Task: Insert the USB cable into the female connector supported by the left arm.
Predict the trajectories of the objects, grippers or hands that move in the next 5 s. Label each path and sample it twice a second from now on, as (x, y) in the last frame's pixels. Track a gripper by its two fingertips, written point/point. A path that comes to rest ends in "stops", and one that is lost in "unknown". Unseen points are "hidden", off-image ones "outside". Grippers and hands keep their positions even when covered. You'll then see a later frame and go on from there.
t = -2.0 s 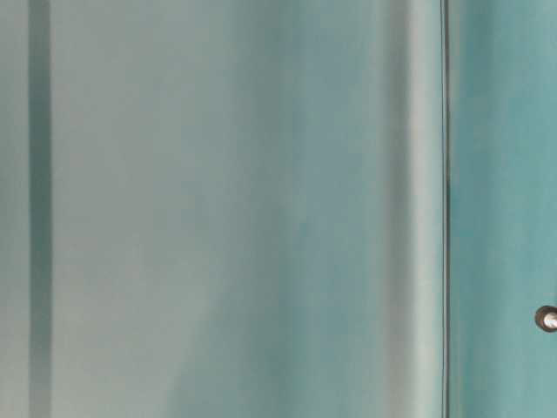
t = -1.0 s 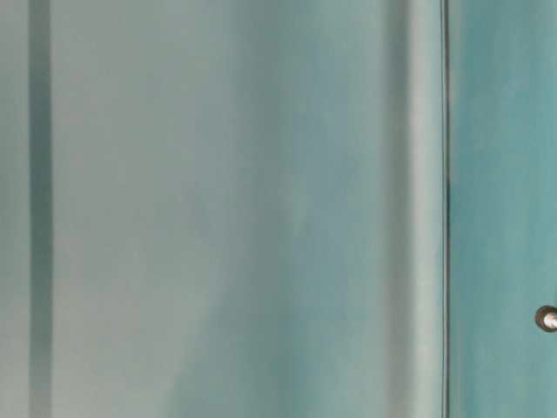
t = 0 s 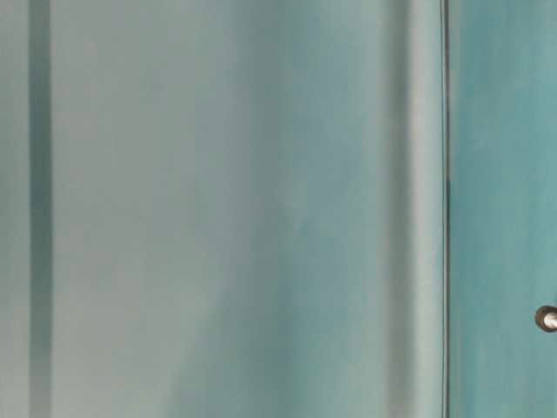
left gripper: outside outside outside outside outside outside outside (530, 410)/(540, 415) (547, 391)/(555, 397) outside outside

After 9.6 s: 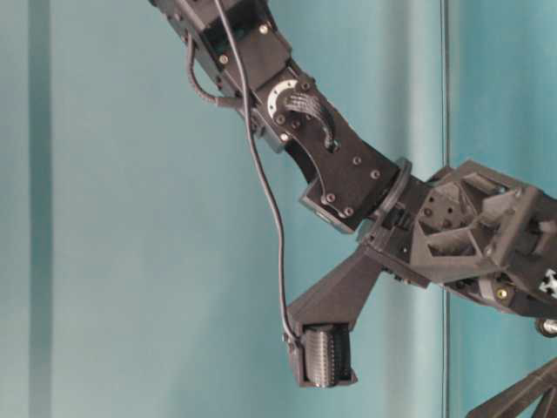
black knob with metal shaft: (547, 325) (547, 323) (547, 321) (547, 316) stops

